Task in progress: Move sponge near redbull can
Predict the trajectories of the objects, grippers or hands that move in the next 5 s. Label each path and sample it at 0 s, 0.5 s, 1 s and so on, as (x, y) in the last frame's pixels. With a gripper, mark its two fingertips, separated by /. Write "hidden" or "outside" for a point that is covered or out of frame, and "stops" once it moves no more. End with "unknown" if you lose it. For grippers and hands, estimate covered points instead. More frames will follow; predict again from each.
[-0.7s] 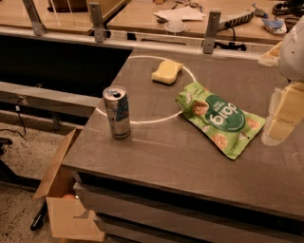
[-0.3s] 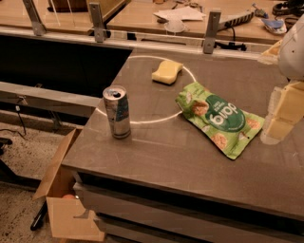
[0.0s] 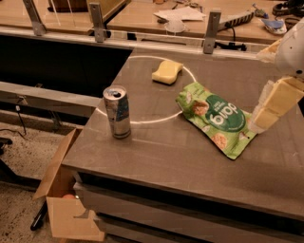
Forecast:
green rice chip bag: (220, 119) (220, 119) (220, 119) (220, 119) (220, 119) (215, 114) (206, 108) (198, 102) (195, 100) (195, 100) (197, 100)
robot gripper: (253, 130)/(258, 56) (232, 107)/(248, 43) (219, 97)/(242, 39) (211, 92)/(238, 41) (197, 88)/(225, 46) (183, 89)/(210, 52) (173, 84)/(200, 52) (168, 75)/(195, 46) (169, 65)/(195, 37) (165, 67)/(190, 38) (165, 76)/(187, 46)

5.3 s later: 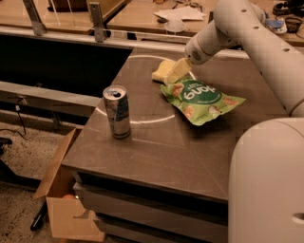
yellow sponge: (167, 72) (167, 72) (166, 69) (165, 64) (165, 58) (164, 58) (162, 75) (161, 93) (162, 109) (160, 125) (161, 144)
green rice chip bag: (199, 100) (199, 98) (195, 102) (191, 106) stops
robot gripper: (166, 83)/(186, 51) (166, 85)/(180, 59) (167, 81)/(174, 64) (169, 75)/(173, 63) (171, 69)/(175, 56) (173, 69)/(175, 53) (172, 84)/(173, 68) (173, 101)/(171, 85) (174, 117)/(173, 101) (170, 132)/(169, 109) (165, 149)/(167, 104)

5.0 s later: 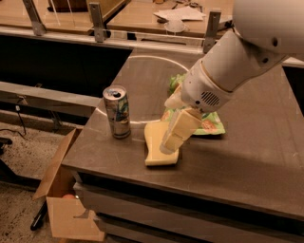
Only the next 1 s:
robot gripper: (165, 149)/(167, 104) (186, 130)/(194, 97) (208, 111)/(222, 89)

